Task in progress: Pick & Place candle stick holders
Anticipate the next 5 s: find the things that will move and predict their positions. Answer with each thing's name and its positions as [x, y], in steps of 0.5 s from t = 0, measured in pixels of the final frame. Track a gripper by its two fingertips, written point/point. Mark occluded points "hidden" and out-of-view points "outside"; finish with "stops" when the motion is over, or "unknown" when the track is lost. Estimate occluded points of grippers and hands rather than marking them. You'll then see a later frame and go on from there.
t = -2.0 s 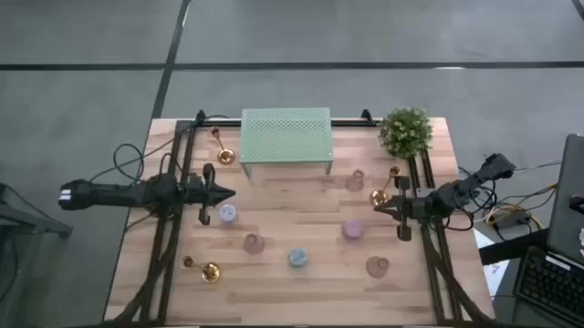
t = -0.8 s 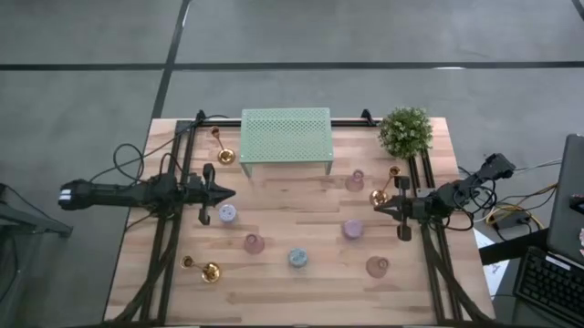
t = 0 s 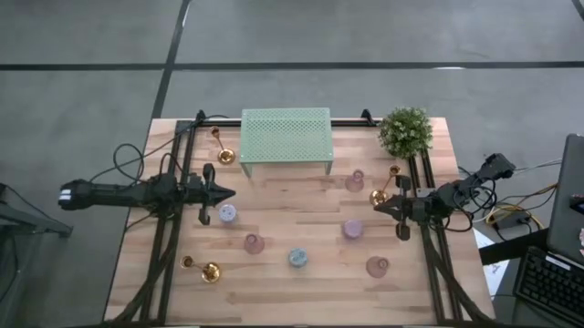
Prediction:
robot's right gripper: [374, 209]/[374, 209] [376, 206]/[376, 205] [381, 192]/[381, 192] [382, 191]/[382, 191] [379, 196]/[379, 196] [400, 209]/[400, 209] [403, 213]/[403, 213] [407, 212]/[407, 212] [411, 200]/[411, 197] [401, 195]/[404, 186] [396, 187]/[401, 177]

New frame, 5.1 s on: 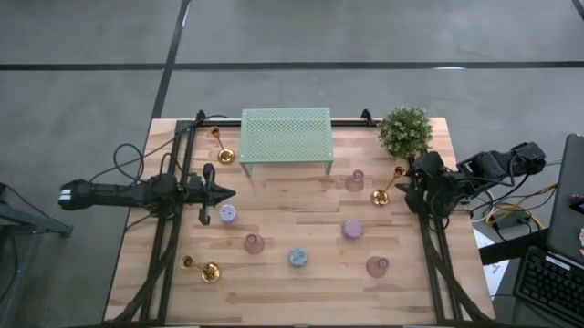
tall gold candlestick holder: [388, 187] [388, 187] [388, 187] [388, 188] [389, 188] [381, 172] [374, 155] [367, 139] [329, 106] [314, 97] [318, 96]
robot's right gripper: [395, 185]/[401, 175] [391, 180]/[398, 170] [391, 177]/[395, 171] [391, 176]/[395, 172] [392, 176]/[395, 171] [393, 172]/[396, 167] [392, 162]/[394, 156] [367, 129]/[370, 122] [327, 92]/[331, 87] [311, 81]/[316, 77] [316, 75]/[321, 72]

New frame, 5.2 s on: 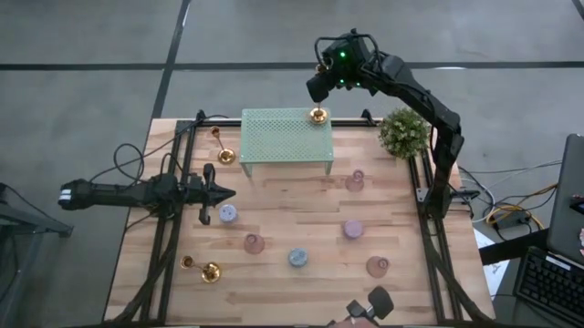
robot's right gripper: [318, 76]/[322, 73] [318, 77]/[323, 73] [317, 77]/[321, 74] [317, 77]/[322, 74] [315, 79]/[324, 73] [315, 80]/[327, 72] [315, 84]/[328, 75] [319, 95]/[331, 86] [323, 119]/[332, 107] [328, 144]/[334, 130] [344, 159]/[348, 144]

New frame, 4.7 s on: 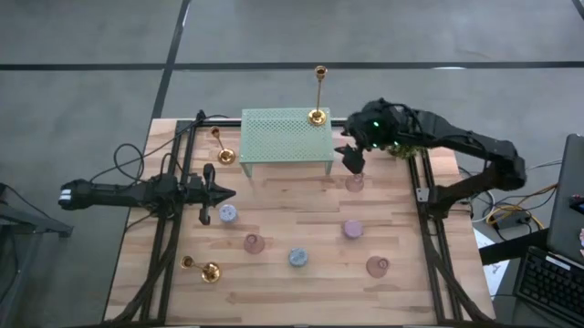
robot's left gripper: [238, 195]/[238, 195] [238, 195]/[238, 195] [238, 195]/[238, 195] [238, 193]/[238, 193] [237, 192]/[237, 192] [233, 173]/[233, 173] [227, 159]/[229, 162] [206, 144]/[215, 151] [206, 152]/[215, 157] [211, 152]/[220, 156] [211, 145]/[219, 149]
robot's right gripper: [335, 151]/[341, 137] [349, 167]/[352, 151] [343, 183]/[343, 168] [337, 186]/[337, 171] stops

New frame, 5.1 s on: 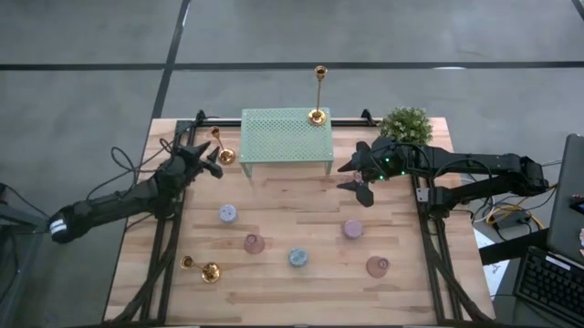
medium gold candlestick holder: [223, 147] [223, 147] [223, 147] [223, 147] [223, 146] [221, 138] [217, 126] [223, 113] [245, 105] [272, 101] [288, 104]
robot's left gripper: [212, 145]/[220, 150] [213, 143]/[221, 148] [213, 136]/[222, 140] [218, 131]/[227, 135] [220, 129]/[224, 131] [218, 126]/[222, 127] [217, 112]/[221, 115] [215, 88]/[219, 90] [247, 83]/[251, 86] [274, 83]/[277, 86] [292, 85]/[294, 89]

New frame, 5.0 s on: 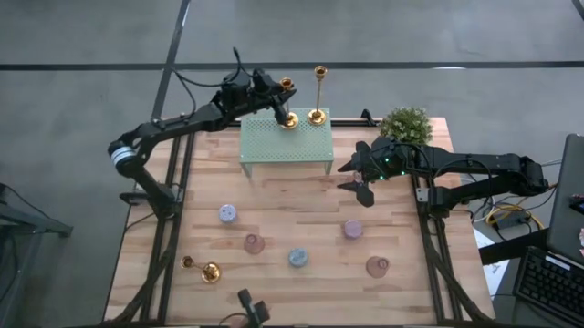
robot's left gripper: [292, 85]/[294, 89] [295, 84]/[297, 87] [297, 86]/[299, 89] [297, 87]/[299, 90] [296, 87]/[298, 90] [295, 85]/[299, 91] [294, 83]/[298, 90] [293, 83]/[300, 93] [288, 86]/[295, 98] [274, 95]/[280, 107] [248, 117]/[252, 131]

